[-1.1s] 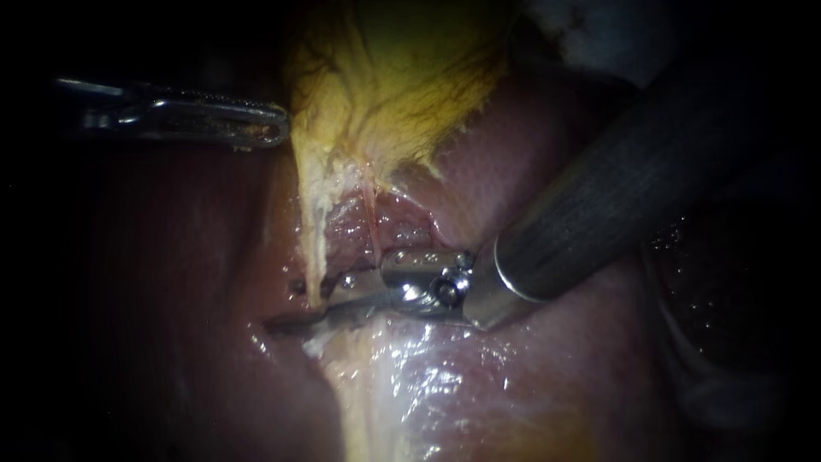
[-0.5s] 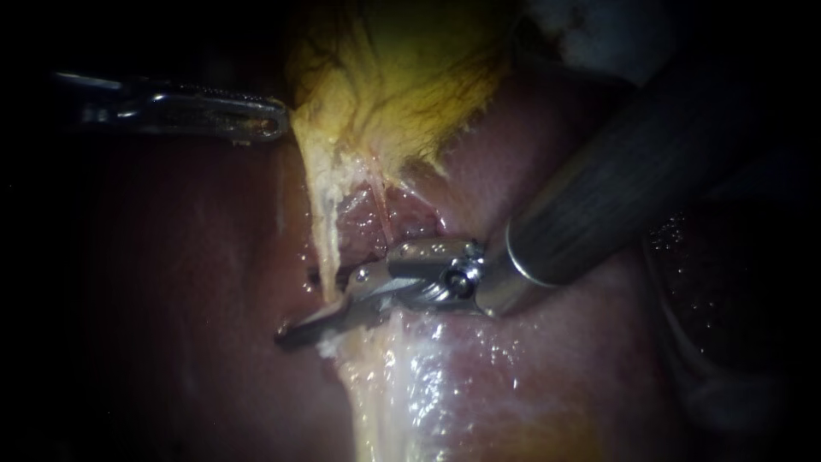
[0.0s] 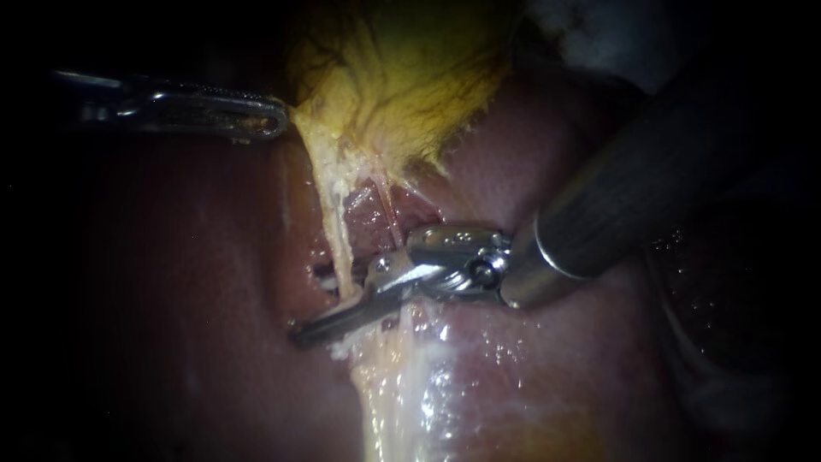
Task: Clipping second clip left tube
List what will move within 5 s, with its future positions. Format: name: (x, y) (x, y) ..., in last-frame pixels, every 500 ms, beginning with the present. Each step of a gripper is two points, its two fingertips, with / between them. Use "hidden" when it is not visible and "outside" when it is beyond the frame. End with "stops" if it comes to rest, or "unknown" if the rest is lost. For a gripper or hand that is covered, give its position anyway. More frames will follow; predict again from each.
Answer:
white surgical clip: (345, 299) (364, 296) (377, 292) (391, 286) (400, 283) (409, 280) (401, 285) (384, 295) (377, 301) (371, 312) (365, 323)
pale yellow duct: (340, 261) (357, 261) (358, 261) (359, 261) (358, 261) (358, 261) (357, 262) (354, 264) (351, 266) stops
right gripper: (316, 272)/(291, 339) (327, 271)/(322, 341) (331, 270)/(339, 338) (339, 270)/(356, 333) (350, 269)/(369, 328) (364, 265)/(382, 323) (353, 271)/(373, 329) (330, 282)/(353, 342) (324, 291)/(346, 348) (320, 303)/(343, 358) (317, 315)/(341, 368)

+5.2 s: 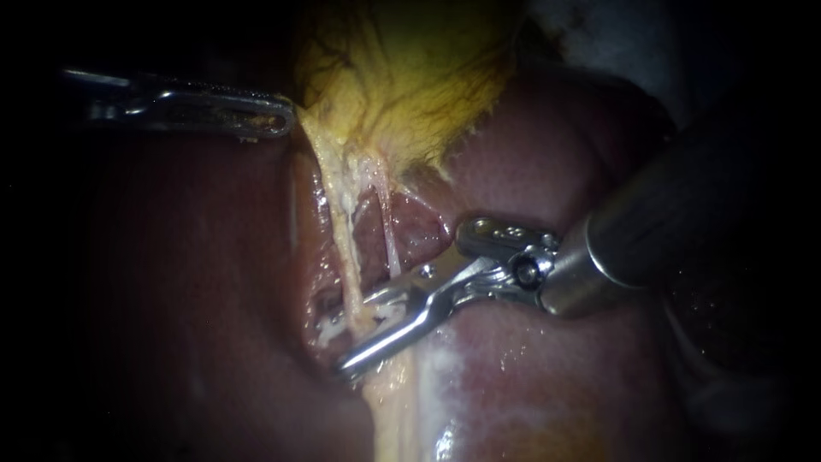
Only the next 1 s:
white surgical clip: (363, 327) (349, 331) (342, 333)
right gripper: (316, 320)/(340, 372) (306, 330)/(320, 371) (302, 341)/(304, 362)

